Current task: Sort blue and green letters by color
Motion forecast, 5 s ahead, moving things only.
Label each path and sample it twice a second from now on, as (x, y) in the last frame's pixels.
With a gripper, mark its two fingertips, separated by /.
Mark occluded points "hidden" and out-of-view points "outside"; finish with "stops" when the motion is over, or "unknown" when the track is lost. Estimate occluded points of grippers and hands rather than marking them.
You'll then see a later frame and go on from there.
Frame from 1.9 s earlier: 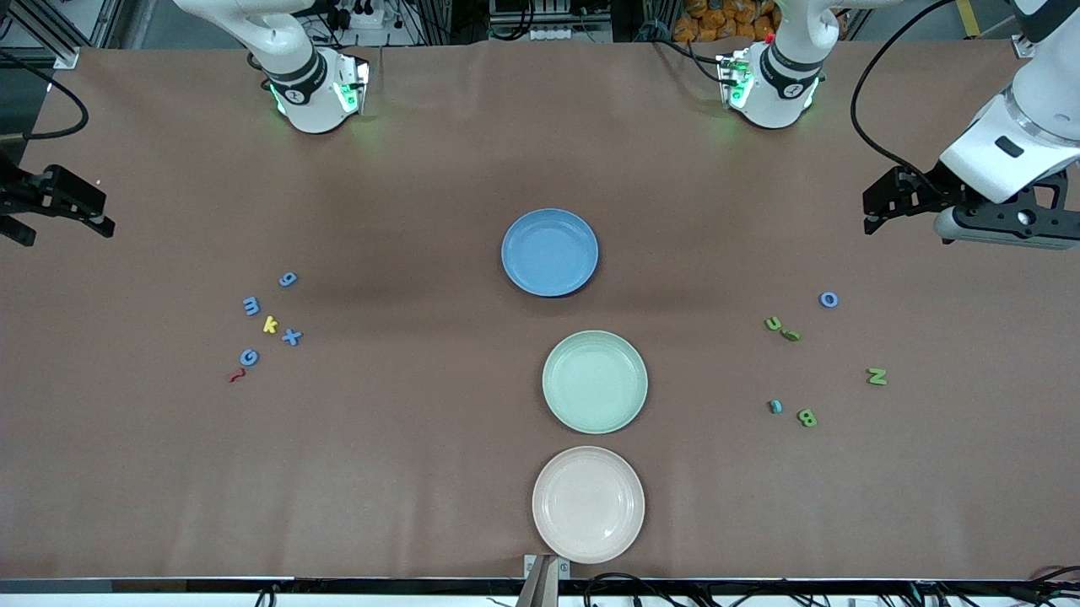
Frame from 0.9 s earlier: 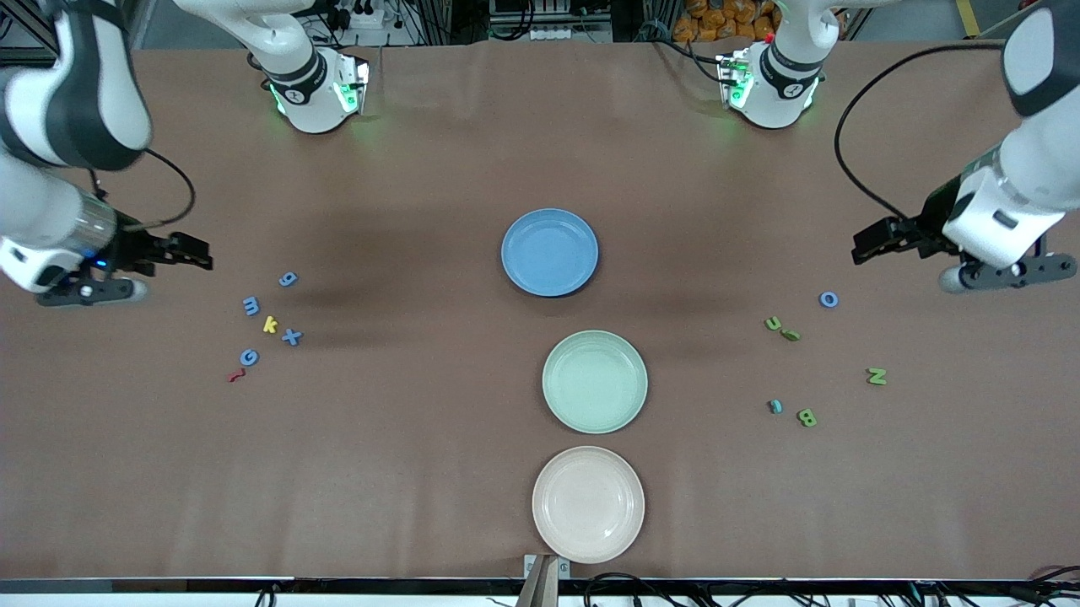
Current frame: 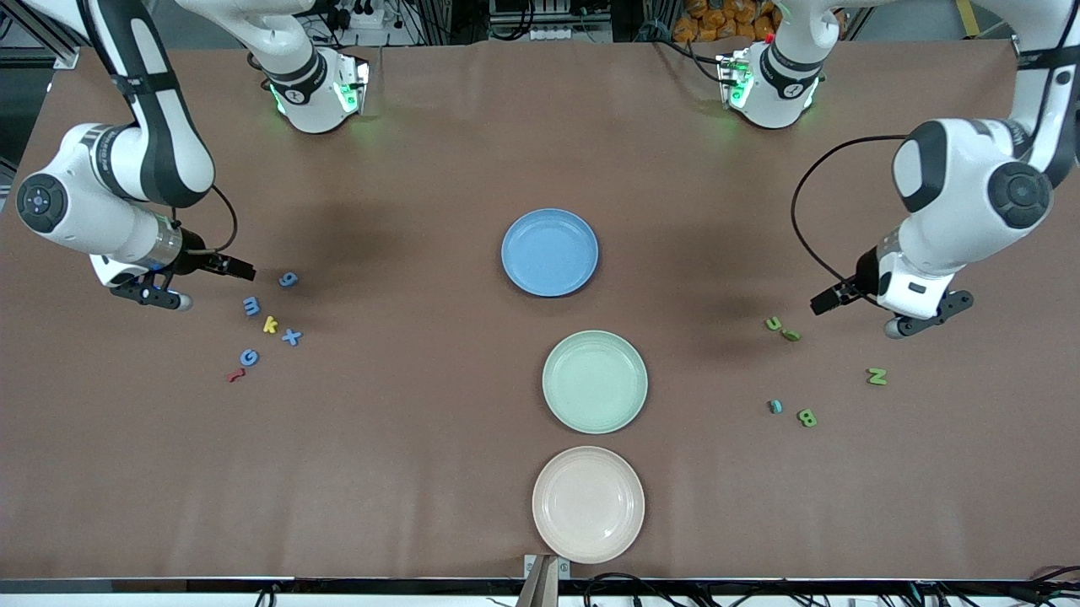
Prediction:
robot's left gripper: (816, 310)/(858, 291) (791, 329)/(822, 302) (784, 341)/(811, 313) (783, 349)/(808, 319) (781, 350)/(804, 322) (785, 344)/(790, 337) (787, 345)/(790, 342) (773, 361)/(776, 358) (684, 363)/(687, 360) (621, 375)/(624, 372) (610, 392)/(625, 376)
robot's right gripper: (211, 266)/(252, 275) (240, 265)/(270, 284) (260, 270)/(280, 293) (276, 273)/(294, 294) (280, 268)/(298, 289) (291, 273)/(299, 281) (298, 273)/(306, 281) (370, 277)/(379, 285) (485, 257)/(495, 265) (528, 254)/(540, 262) (496, 246)/(531, 271)

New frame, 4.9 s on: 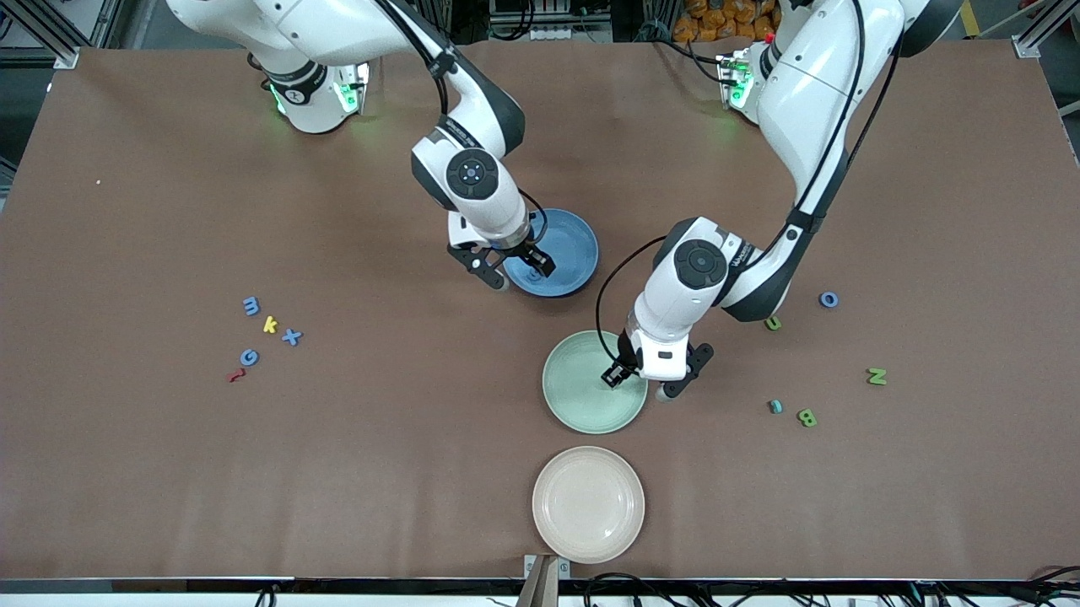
robot's left gripper: (610, 386)/(620, 375) (618, 396)/(646, 367) (685, 361)/(718, 335) (731, 335)/(767, 314) (754, 332)/(791, 315) (749, 326)/(787, 311) (752, 326)/(790, 311) (761, 329)/(780, 321) (763, 332)/(774, 328) (739, 350)/(749, 345) (664, 364)/(674, 357)
robot's right gripper: (513, 247)/(543, 269) (411, 269)/(452, 293) (292, 296)/(337, 309) (249, 305)/(293, 311) (245, 317)/(285, 322) (266, 319)/(298, 328) (279, 322)/(306, 331) (277, 330)/(302, 339) (284, 332)/(305, 339) (284, 336)/(298, 340) (337, 335)/(351, 342)

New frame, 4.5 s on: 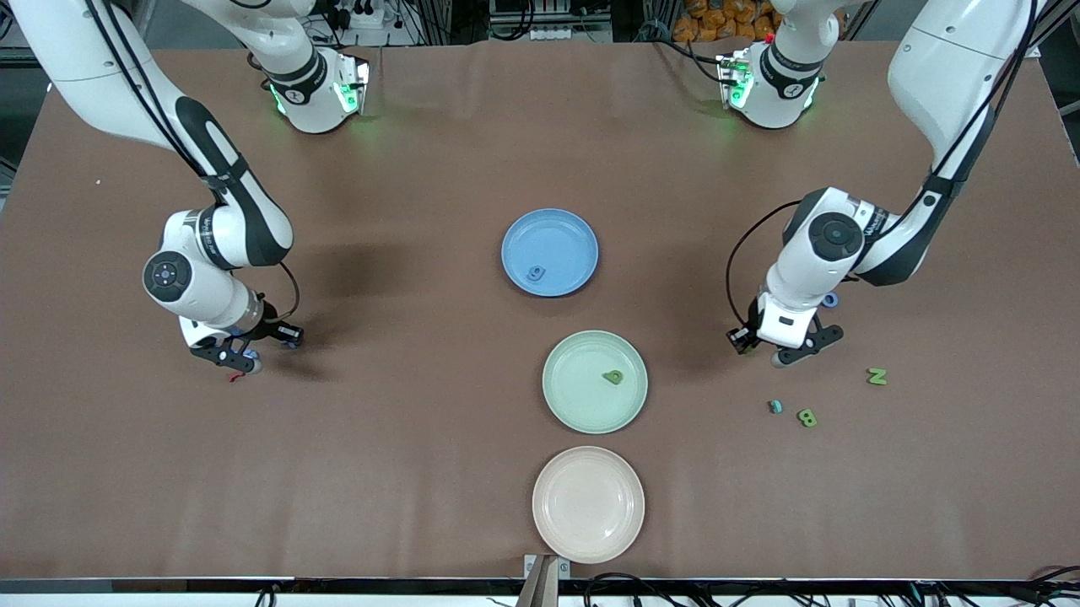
robot's left gripper: (738, 351)/(749, 345) (663, 364)/(673, 357) (628, 374)/(637, 367) (601, 369)/(614, 359) (639, 396)/(667, 366) (747, 428)/(772, 394) (782, 413)/(815, 386) (788, 412)/(823, 387) (788, 419)/(822, 394) (792, 423)/(828, 401) (793, 423)/(824, 404)
robot's right gripper: (285, 336)/(298, 340) (339, 335)/(353, 342) (458, 294)/(471, 303) (529, 248)/(542, 258) (517, 236)/(552, 261) (393, 280)/(432, 307) (255, 317)/(290, 346) (225, 324)/(252, 351) (234, 331)/(258, 353) (242, 338)/(264, 357) (235, 341)/(256, 359)

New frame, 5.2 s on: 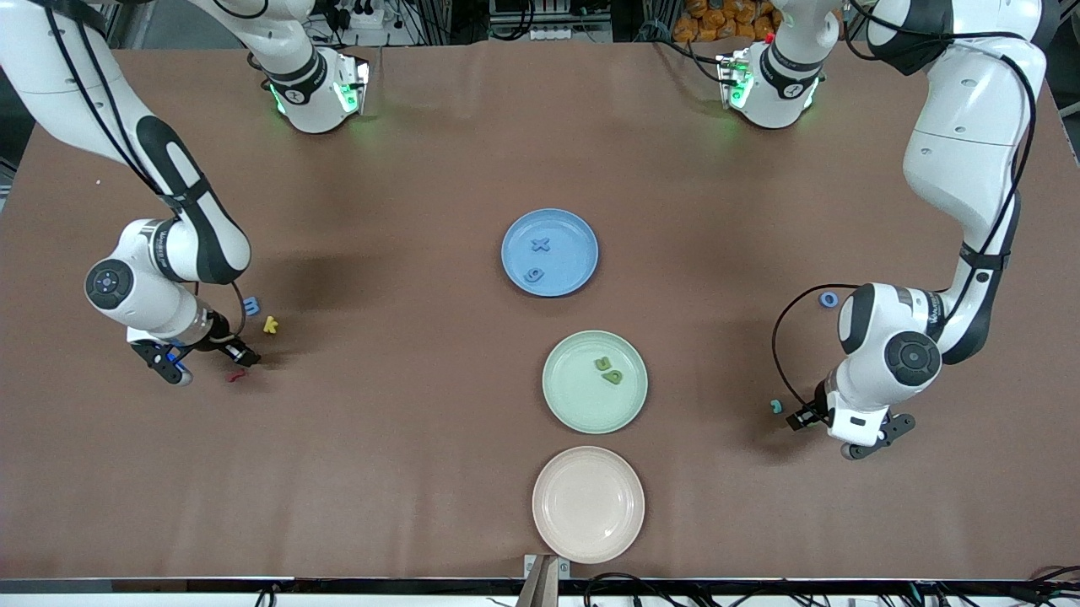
robot's left gripper: (798, 422)/(821, 408) (805, 422)/(816, 415) (784, 427)/(795, 419) (676, 396)/(686, 387) (612, 373)/(622, 364) (598, 383)/(620, 363) (676, 407)/(710, 376) (747, 383)/(787, 362) (808, 372)/(853, 363) (863, 377)/(911, 378) (855, 378)/(901, 383)
robot's right gripper: (235, 342)/(255, 359) (237, 350)/(248, 359) (245, 350)/(256, 360) (331, 339)/(341, 351) (452, 298)/(460, 310) (525, 259)/(533, 271) (536, 253)/(552, 280) (460, 269)/(485, 306) (307, 273)/(343, 305) (216, 275)/(242, 313) (215, 279)/(233, 313)

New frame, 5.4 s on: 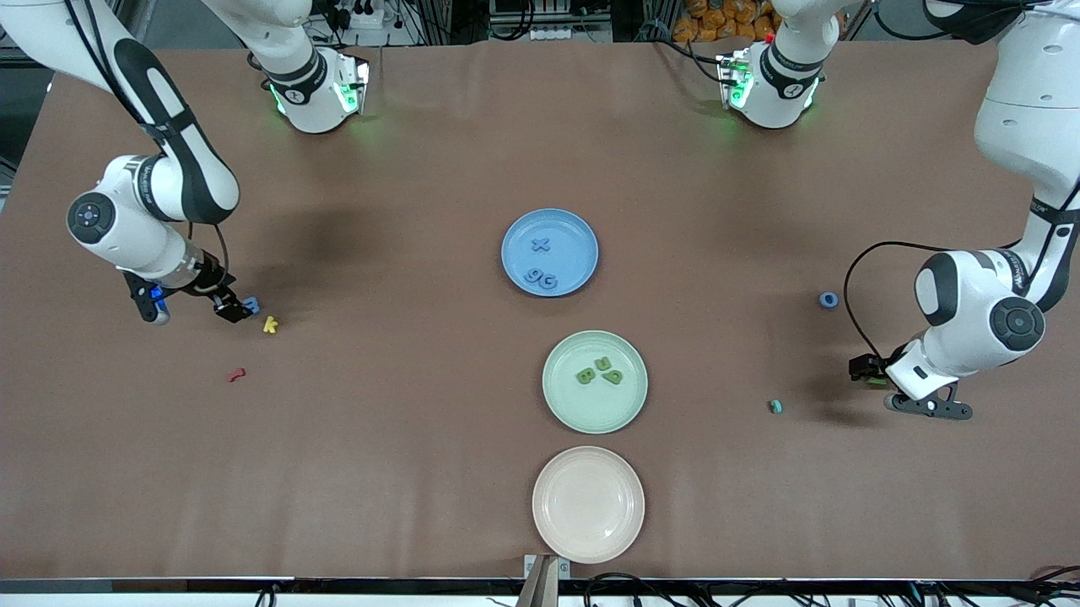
blue letter E: (251, 305) (251, 305) (251, 305) (251, 305) hidden hidden hidden hidden hidden hidden (553, 265)
green letter N: (876, 376) (876, 376) hidden hidden hidden hidden hidden hidden hidden (587, 411) (587, 411)
robot's left gripper: (856, 378)/(902, 384) (857, 377)/(900, 383) (871, 384)/(889, 385) (861, 386)/(878, 386) (839, 395)/(856, 394) (763, 395)/(779, 389) (682, 388)/(696, 379) (619, 381)/(632, 370) (591, 378)/(603, 367) (592, 394)/(621, 365) (673, 415)/(706, 382)
robot's right gripper: (231, 283)/(247, 314) (236, 288)/(250, 318) (244, 291)/(257, 317) (249, 298)/(256, 313) (253, 301)/(261, 315) (305, 311)/(312, 326) (399, 301)/(406, 317) (503, 277)/(510, 293) (549, 252)/(557, 267) (546, 249)/(562, 277) (478, 263)/(503, 300)

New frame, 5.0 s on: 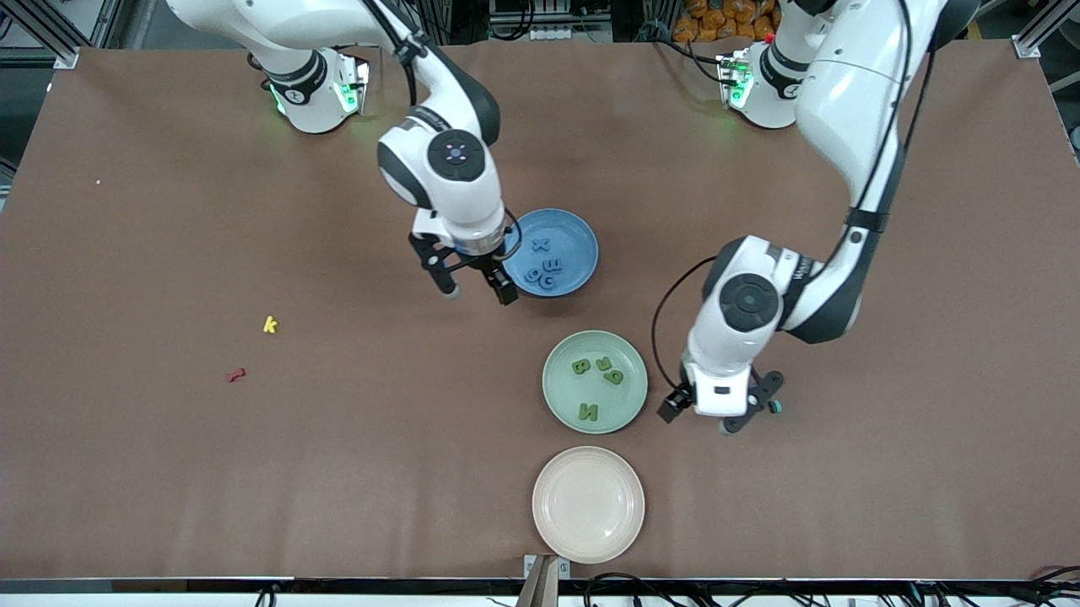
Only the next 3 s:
robot's left gripper: (668, 414)/(700, 382) (732, 414)/(767, 381) (783, 386)/(823, 354) (811, 318)/(857, 292) (845, 257)/(896, 239) (879, 246)/(940, 234) (928, 203)/(1003, 200)
robot's right gripper: (482, 262)/(507, 298) (397, 289)/(429, 325) (295, 293)/(337, 323) (197, 298)/(251, 318) (118, 290)/(180, 304) (73, 258)/(137, 272) (46, 246)/(113, 256)

